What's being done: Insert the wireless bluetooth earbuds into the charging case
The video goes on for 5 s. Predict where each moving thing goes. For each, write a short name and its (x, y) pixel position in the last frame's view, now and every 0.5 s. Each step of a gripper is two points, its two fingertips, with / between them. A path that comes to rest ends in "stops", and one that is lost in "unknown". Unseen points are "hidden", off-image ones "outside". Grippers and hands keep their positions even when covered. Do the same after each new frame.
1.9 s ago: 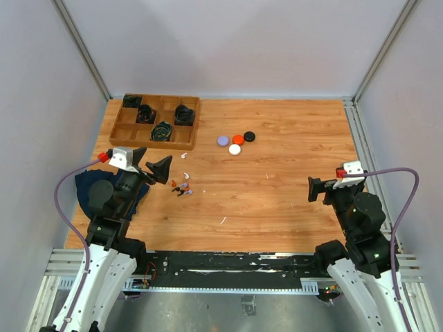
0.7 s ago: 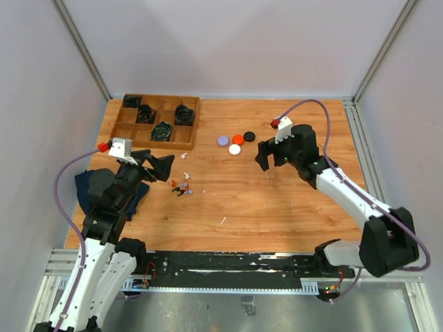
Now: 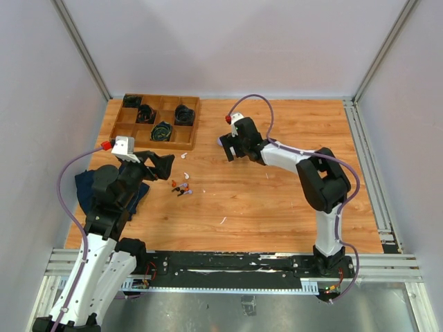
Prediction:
white charging case: hidden hidden hidden hidden (210, 181) hidden hidden hidden (204, 179) (197, 175) (195, 171)
robot's left gripper: (150, 152)/(173, 154) (150, 152)/(173, 155) (157, 154)/(178, 158) (174, 163)/(191, 166) (188, 173)/(199, 174) (198, 180)/(205, 181) (203, 183)/(207, 183) (206, 183)/(208, 183) (203, 178)/(205, 179) (195, 173)/(197, 175) (193, 168)/(194, 171)
robot's right gripper: (228, 153)/(245, 145) (229, 151)/(240, 146) (232, 159)/(242, 154) (221, 171)/(228, 161) (210, 184)/(211, 170) (208, 191)/(206, 176) (206, 191)/(203, 176) (206, 194)/(202, 178) (217, 186)/(217, 159) (210, 181)/(216, 162) (200, 175)/(203, 165)

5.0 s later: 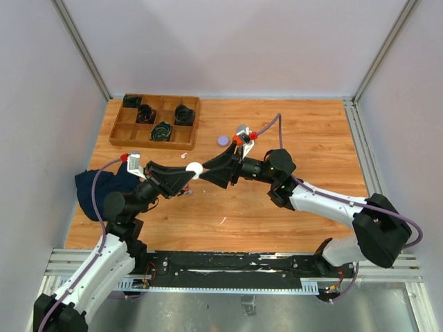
white charging case: (195, 170) (196, 170) (200, 171) (212, 177) (219, 182) (221, 183) (220, 179) (219, 174) (219, 171) stops
robot's left gripper: (193, 168)/(194, 170) (195, 167)/(196, 170) (196, 167)/(197, 170) (201, 165)/(204, 174) (213, 170)/(215, 181) (219, 177)/(220, 184) (220, 177)/(220, 181) (215, 169)/(216, 173) (217, 168)/(218, 171) (216, 166)/(217, 170) (216, 164)/(217, 172)
robot's right gripper: (200, 174)/(202, 165) (200, 173)/(200, 167) (201, 173)/(201, 168) (216, 180)/(216, 174) (223, 184)/(223, 178) (224, 185)/(224, 180) (224, 186)/(224, 174) (226, 188)/(228, 173) (221, 179)/(222, 166) (219, 175)/(219, 167) (217, 175)/(217, 170)

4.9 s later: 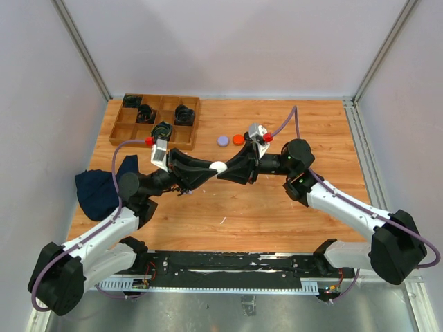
white charging case: (218, 169) (219, 170) (219, 170) (220, 173) (220, 177) (220, 180) (220, 179) (221, 178) (222, 177) (225, 180) (230, 183)
robot's left gripper: (216, 165)/(217, 171) (216, 160)/(221, 173) (214, 156)/(221, 168) (211, 155)/(219, 167) (207, 154)/(218, 165) (208, 162)/(218, 178) (208, 164)/(219, 180) (206, 162)/(219, 177) (202, 157)/(216, 170) (189, 160)/(209, 165) (177, 166)/(198, 163)
robot's right gripper: (217, 175)/(217, 170) (218, 176)/(218, 171) (219, 177)/(219, 172) (219, 180)/(220, 175) (220, 183)/(220, 177) (220, 185)/(220, 179) (221, 185)/(221, 180) (221, 184)/(221, 178) (222, 184)/(222, 179) (227, 187)/(227, 181) (233, 191)/(234, 186)

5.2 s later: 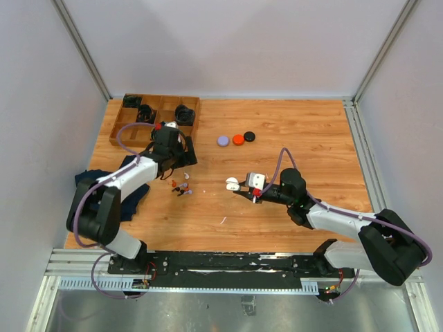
robot's left gripper: (175, 163)/(195, 158) (177, 157)/(188, 154) (181, 155)/(184, 155) (200, 166)/(203, 167) (203, 176)/(211, 179) (192, 173)/(204, 177) (188, 171)/(203, 173) (195, 171)/(203, 171) (196, 175)/(205, 175) (199, 174)/(207, 174) (201, 174)/(205, 175)

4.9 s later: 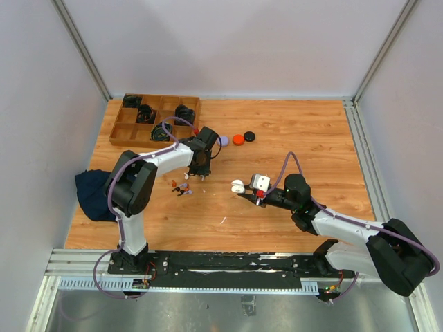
white charging case: (238, 186) (238, 184) (237, 175) (237, 164) (238, 160) stops
white earbud: (202, 178) hidden hidden (225, 158) (232, 157) (236, 158) (237, 159) stops
robot's left gripper: (201, 174)/(205, 175) (201, 170)/(205, 170) (211, 157)/(215, 158) (224, 157)/(228, 159) (231, 154)/(234, 157) (235, 155)/(238, 158) (236, 156)/(240, 159) (234, 159)/(238, 162) (233, 160)/(242, 170) (235, 163)/(244, 175) (236, 172)/(244, 186)
robot's right gripper: (238, 193)/(240, 188) (238, 192)/(239, 187) (236, 180)/(238, 175) (235, 169)/(238, 165) (234, 166)/(238, 161) stops

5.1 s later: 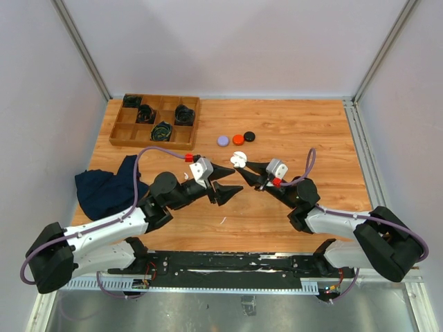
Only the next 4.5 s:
white charging case: (239, 160) (238, 160) (238, 160) (239, 160) (239, 160) (244, 166) (247, 169) (250, 171) stops
white earbud: (236, 162) (236, 163) (236, 163) (237, 163) (237, 163) (242, 168) (245, 171) (248, 173) stops
robot's left gripper: (235, 171)/(243, 186) (230, 166)/(240, 184) (234, 168)/(243, 184) (239, 169)/(246, 185) (239, 165)/(247, 181) (215, 157)/(229, 165) (185, 164)/(200, 163) (180, 171)/(193, 168) (190, 175)/(200, 173) (194, 182)/(204, 181)
robot's right gripper: (235, 165)/(238, 161) (235, 166)/(238, 162) (235, 167)/(238, 162) (235, 167)/(238, 162) (235, 167)/(239, 162) (241, 172)/(245, 167) (246, 177)/(250, 173) stops

